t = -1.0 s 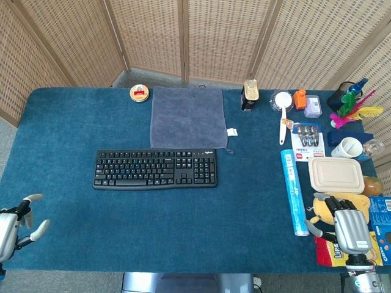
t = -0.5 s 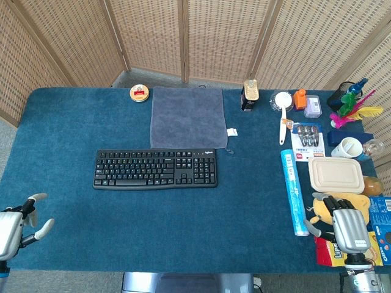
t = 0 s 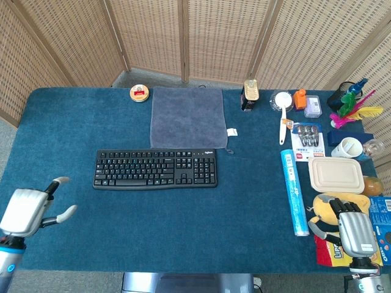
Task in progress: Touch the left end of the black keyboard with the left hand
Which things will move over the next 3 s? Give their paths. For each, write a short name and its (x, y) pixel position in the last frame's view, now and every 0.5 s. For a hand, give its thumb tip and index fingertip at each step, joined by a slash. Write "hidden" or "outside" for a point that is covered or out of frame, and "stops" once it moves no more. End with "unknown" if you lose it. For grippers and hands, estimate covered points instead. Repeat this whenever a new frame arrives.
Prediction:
left robot hand: (76, 207)/(68, 179) (110, 191)/(101, 170) (134, 186)/(124, 169) (139, 183)/(128, 170) (135, 181)/(124, 167) (110, 185)/(102, 166) (86, 195)/(79, 172)

